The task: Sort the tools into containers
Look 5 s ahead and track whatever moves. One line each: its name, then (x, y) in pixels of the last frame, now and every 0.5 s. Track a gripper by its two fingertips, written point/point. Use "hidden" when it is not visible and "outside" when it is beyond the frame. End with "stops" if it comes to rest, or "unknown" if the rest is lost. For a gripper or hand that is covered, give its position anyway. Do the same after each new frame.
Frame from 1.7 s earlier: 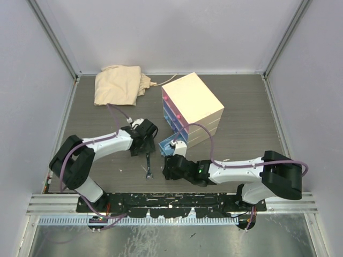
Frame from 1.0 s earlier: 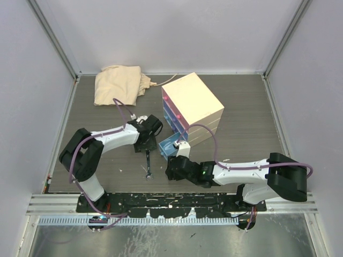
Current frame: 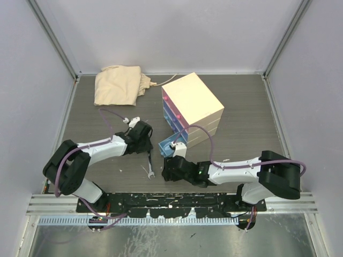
metal wrench: (150, 161) (154, 159) (155, 159) (154, 159) (156, 159) (156, 159) (152, 154) (148, 150) (149, 148) (160, 151) (168, 153)
robot's left gripper: (146, 149)/(151, 148) (152, 148)/(156, 146) (152, 148)/(157, 146) (150, 153)/(158, 148) (153, 156)/(159, 152) (154, 159)/(159, 156) (154, 161)/(156, 160) (140, 160)/(143, 160) (151, 145)/(153, 146) (161, 150)/(164, 151) (169, 155)/(172, 157)
robot's right gripper: (163, 173)/(171, 171) (153, 174)/(162, 173) (155, 173)/(157, 173) (155, 172)/(157, 172) (158, 172)/(160, 172) (158, 170)/(159, 170) (156, 171)/(159, 171) (162, 161)/(169, 159) (188, 146)/(198, 146) (210, 139)/(219, 141) (182, 140)/(189, 143)

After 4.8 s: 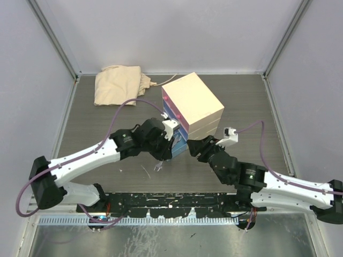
metal wrench: (168, 153) (168, 154) (168, 155) (172, 152) (176, 147) (173, 142) (171, 137) (167, 141) (164, 146) (164, 147) (169, 142)
robot's left gripper: (169, 154)/(171, 156) (169, 156)/(171, 157) (171, 158)/(173, 160) (158, 155)/(168, 165) (160, 148)/(168, 154) (166, 148)/(167, 149) (163, 148)/(164, 149) (152, 155)/(153, 155) (154, 155)/(155, 155) (162, 152)/(163, 152) (169, 146)/(170, 145)
robot's right gripper: (188, 140)/(196, 143) (177, 140)/(182, 143) (174, 142)/(175, 142) (180, 136)/(181, 137) (182, 127)/(182, 127) (183, 120)/(183, 120) (190, 125)/(191, 125) (200, 129)/(207, 130) (201, 131)/(209, 133) (203, 132)/(211, 134) (203, 133)/(210, 135)

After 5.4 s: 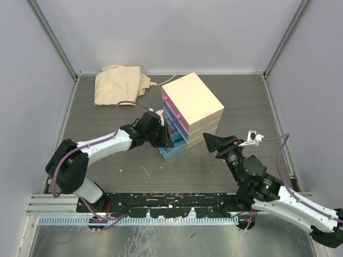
robot's left gripper: (170, 145)/(173, 145) (168, 142)/(175, 141) (162, 136)/(170, 137) (156, 141)/(170, 145) (158, 145)/(170, 150) (160, 146)/(167, 148) (158, 142)/(171, 146) (156, 139)/(168, 143) (155, 140)/(166, 144) (155, 140)/(166, 145) (165, 139)/(173, 142)
robot's right gripper: (204, 133)/(211, 136) (204, 133)/(211, 136) (200, 133)/(210, 136) (198, 134)/(209, 137) (198, 135)/(208, 137) (198, 136)/(207, 139) (197, 137)/(207, 140) stops

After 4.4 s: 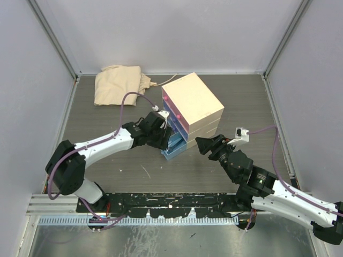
robot's left gripper: (156, 142)/(167, 146) (163, 137)/(172, 141) (165, 144)/(173, 148) (168, 147)/(174, 150) (171, 148)/(173, 149) (170, 146)/(171, 146) (169, 142)/(170, 142) (167, 141)/(167, 141) (170, 143)/(171, 143) (169, 141)/(174, 143) (154, 135)/(161, 137)
robot's right gripper: (196, 138)/(206, 141) (196, 138)/(206, 141) (197, 139)/(206, 142) (197, 139)/(206, 142) (198, 139)/(207, 142) (198, 139)/(207, 142) (198, 139)/(207, 142) (197, 140)/(206, 143) (197, 140)/(206, 143) (197, 140)/(206, 144) (200, 134)/(213, 135)

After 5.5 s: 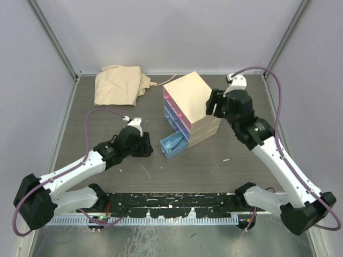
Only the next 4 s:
light blue drawer: (175, 145) (175, 145) (178, 144) (180, 142) (191, 136) (194, 135) stops
robot's left gripper: (143, 149)/(152, 149) (144, 152)/(156, 152) (149, 154)/(161, 153) (158, 150)/(170, 148) (170, 143)/(182, 141) (169, 142)/(184, 139) (149, 140)/(165, 138) (124, 136)/(144, 135) (90, 138)/(113, 135)
robot's right gripper: (208, 103)/(223, 103) (211, 94)/(223, 96) (206, 95)/(217, 97) (205, 98)/(216, 100) (203, 98)/(214, 100) (203, 97)/(214, 99) (215, 96)/(229, 99) (227, 107)/(245, 113) (232, 120)/(251, 124)

